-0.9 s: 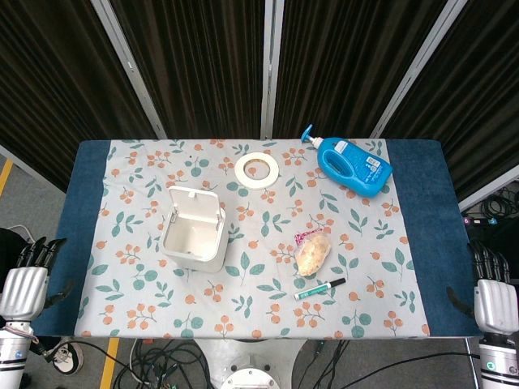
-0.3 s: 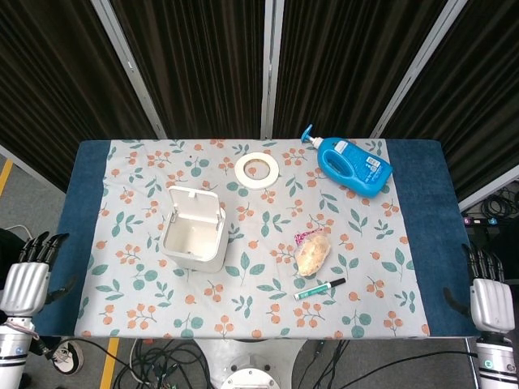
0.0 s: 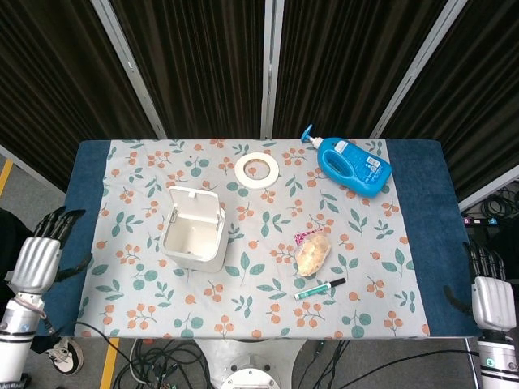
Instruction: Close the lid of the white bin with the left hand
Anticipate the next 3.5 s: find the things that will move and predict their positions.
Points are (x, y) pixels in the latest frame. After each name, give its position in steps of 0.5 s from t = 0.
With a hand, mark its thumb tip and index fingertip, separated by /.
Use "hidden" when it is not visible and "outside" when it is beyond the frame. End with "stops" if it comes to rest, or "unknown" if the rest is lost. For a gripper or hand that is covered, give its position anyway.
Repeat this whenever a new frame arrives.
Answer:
white bin lid: (195, 203) (195, 203) (195, 203) (193, 219) (193, 229) stops
left robot hand: (91, 254)/(85, 211) (146, 210)/(150, 168) (163, 205)/(176, 182) (171, 235)/(186, 213) (175, 257)/(194, 233) (176, 263)/(197, 234) (164, 253)/(182, 222) (94, 252)/(98, 216)

